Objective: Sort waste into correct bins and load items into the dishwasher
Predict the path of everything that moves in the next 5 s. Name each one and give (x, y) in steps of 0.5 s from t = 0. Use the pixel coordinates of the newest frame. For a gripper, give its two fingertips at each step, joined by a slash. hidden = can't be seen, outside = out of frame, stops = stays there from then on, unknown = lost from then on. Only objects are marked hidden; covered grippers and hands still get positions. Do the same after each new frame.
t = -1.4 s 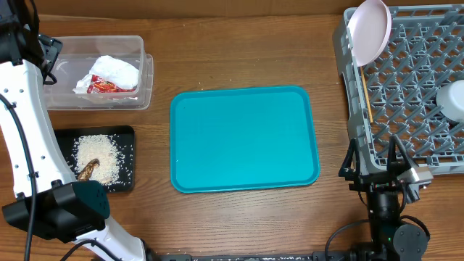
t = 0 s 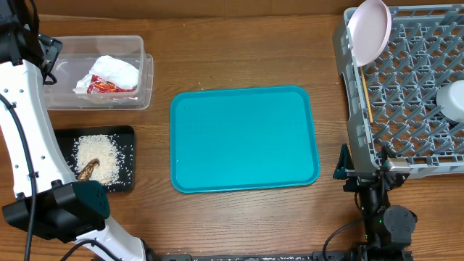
robot's left gripper: (25, 95)/(42, 56) (25, 95)/(43, 56) (26, 96)/(44, 57) (26, 140)/(55, 101) (103, 149)/(129, 120) (127, 168)/(153, 150) (131, 163)/(161, 152) (125, 153)/(161, 148) (127, 153)/(166, 153) stops

